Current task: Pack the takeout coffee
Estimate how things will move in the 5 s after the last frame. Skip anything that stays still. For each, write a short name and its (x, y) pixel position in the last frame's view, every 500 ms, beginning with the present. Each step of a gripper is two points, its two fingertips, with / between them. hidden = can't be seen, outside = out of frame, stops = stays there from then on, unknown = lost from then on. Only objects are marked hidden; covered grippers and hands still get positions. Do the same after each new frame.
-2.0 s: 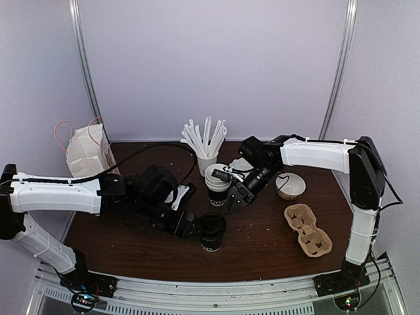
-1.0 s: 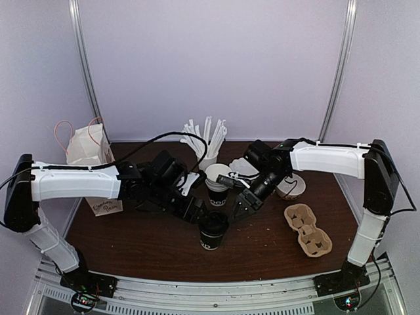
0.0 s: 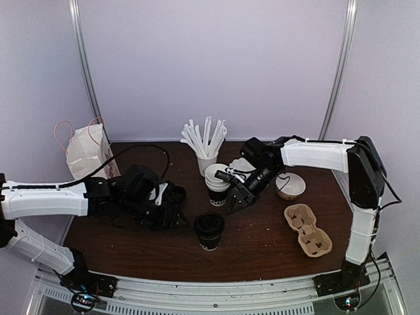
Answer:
robot's left gripper: (174, 226)/(189, 224) (185, 233)/(198, 230) (186, 235)/(199, 231) (187, 235)/(199, 232) (187, 235)/(198, 234) (186, 226)/(199, 230) (184, 209)/(199, 216) (195, 205)/(205, 223) (202, 192)/(209, 209) (199, 198)/(207, 200) (200, 205)/(208, 205)
robot's right gripper: (226, 214)/(230, 213) (222, 213)/(227, 213) (222, 213)/(226, 213) (221, 216)/(225, 216) (220, 216)/(225, 216) (221, 215)/(227, 213) (226, 209)/(231, 205) (247, 211)/(247, 200) (251, 228)/(248, 216) (235, 253)/(229, 239) (222, 249)/(217, 235)

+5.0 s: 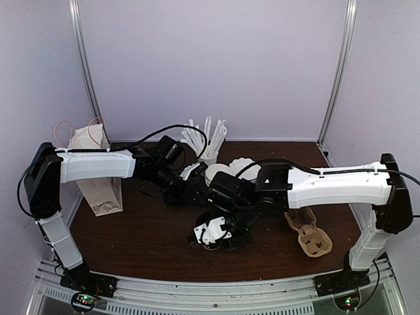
robot's left gripper: (200, 205)/(208, 205) (201, 208)/(208, 208) (200, 212)/(206, 213) (194, 208)/(201, 209) (192, 201)/(200, 201) (190, 204)/(197, 204) (189, 208)/(197, 206) (193, 218)/(201, 217) (198, 222)/(206, 220) stops
robot's right gripper: (222, 249)/(217, 235) (222, 249)/(216, 235) (219, 248)/(215, 235) (219, 245)/(215, 234) (223, 243)/(219, 231) (232, 225)/(230, 212) (242, 213)/(241, 200) (235, 208)/(238, 202) (232, 210)/(235, 206) (232, 213)/(235, 209) (231, 215)/(234, 211)

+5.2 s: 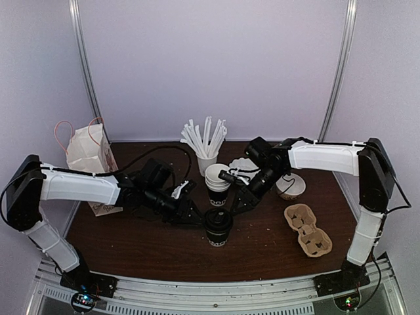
black lidded coffee cup: (217, 226) (217, 226) (217, 226) (215, 227) (216, 228) (216, 228) (216, 229) (216, 230) (227, 219) (258, 190) (263, 188)
robot's left gripper: (198, 224)/(204, 222) (198, 229)/(203, 227) (194, 222)/(202, 221) (191, 194)/(203, 197) (165, 134)/(186, 152) (151, 133)/(174, 150) (152, 134)/(174, 151) (152, 135)/(175, 152) (154, 136)/(176, 154) stops
robot's right gripper: (231, 215)/(234, 212) (231, 216)/(235, 213) (232, 214)/(236, 211) (245, 199)/(247, 188) (238, 212)/(232, 188) (225, 227)/(217, 199) (223, 232)/(215, 207) (220, 234)/(213, 212) (228, 228)/(223, 207) (261, 189)/(264, 172) (263, 186)/(269, 171)

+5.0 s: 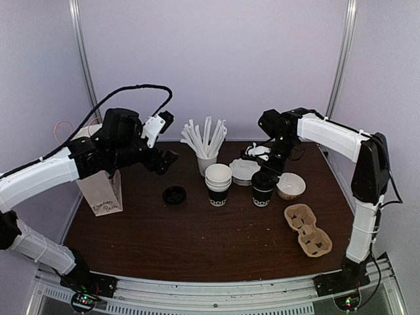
white paper bag with orange handles: (96, 171) (96, 171) (96, 171) (96, 171) (97, 169) (99, 162) (113, 123) (160, 141) (194, 208) (198, 215) (193, 215)
robot's left gripper: (157, 138)/(178, 156) (156, 120)/(177, 135) (71, 111)/(98, 115) (53, 154)/(73, 151) (69, 155)/(75, 153) (75, 146)/(75, 146) (77, 111)/(77, 111) (111, 117)/(111, 117) (165, 170)/(165, 170) (176, 185)/(176, 185) (175, 176)/(179, 185)
robot's right gripper: (263, 186)/(269, 171) (266, 180)/(274, 162) (278, 173)/(288, 153) (275, 176)/(285, 157) (274, 179)/(283, 161) (274, 181)/(283, 162) (284, 170)/(294, 153) (304, 171)/(316, 159) (316, 202)/(326, 190) (326, 237)/(331, 222) (327, 235)/(333, 219)

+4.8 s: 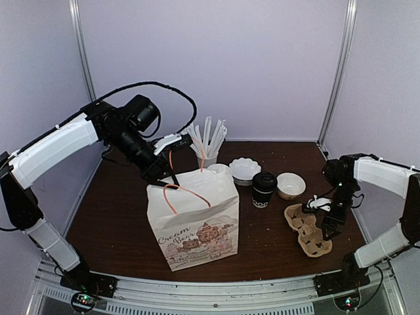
brown cardboard cup carrier: (308, 230) (310, 228) (310, 228) (310, 228) (310, 228) (310, 228) (310, 228) (310, 228) (312, 227) (303, 211) (281, 222)
robot's left gripper: (175, 182)/(178, 188) (170, 166)/(176, 179) (164, 156)/(170, 171) (159, 145)/(168, 160) (156, 144)/(166, 159) stops
robot's right gripper: (325, 240)/(330, 224) (328, 223)/(336, 207) (324, 217)/(329, 204) (313, 228)/(314, 217) (311, 230)/(312, 219) (310, 232)/(310, 221) (310, 232)/(310, 222) (308, 233)/(308, 223) (309, 231)/(309, 224) (312, 201)/(313, 193) (308, 220)/(308, 212)

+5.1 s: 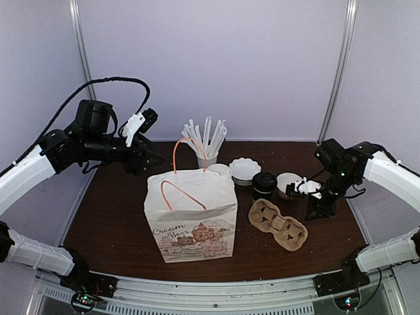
brown cardboard cup carrier: (278, 224) (278, 224) (280, 219) (281, 219) (282, 219) (282, 219) (282, 219) (281, 206) (268, 161) (237, 135) (190, 155)
robot's left gripper: (155, 147)/(164, 161) (154, 147)/(164, 160) (152, 146)/(162, 158) (152, 148)/(162, 160) (152, 147)/(161, 159) (151, 147)/(161, 159) (152, 147)/(161, 159) (152, 148)/(161, 159) (150, 146)/(160, 157) (150, 143)/(160, 154) (146, 145)/(156, 156)
robot's right gripper: (306, 220)/(307, 212) (287, 219)/(288, 210) (299, 214)/(301, 205) (289, 211)/(291, 202) (279, 223)/(280, 211) (279, 224)/(279, 215) (279, 222)/(280, 216) (284, 215)/(284, 210) (280, 166)/(280, 159) (233, 141)/(231, 133) (188, 161)/(186, 153)

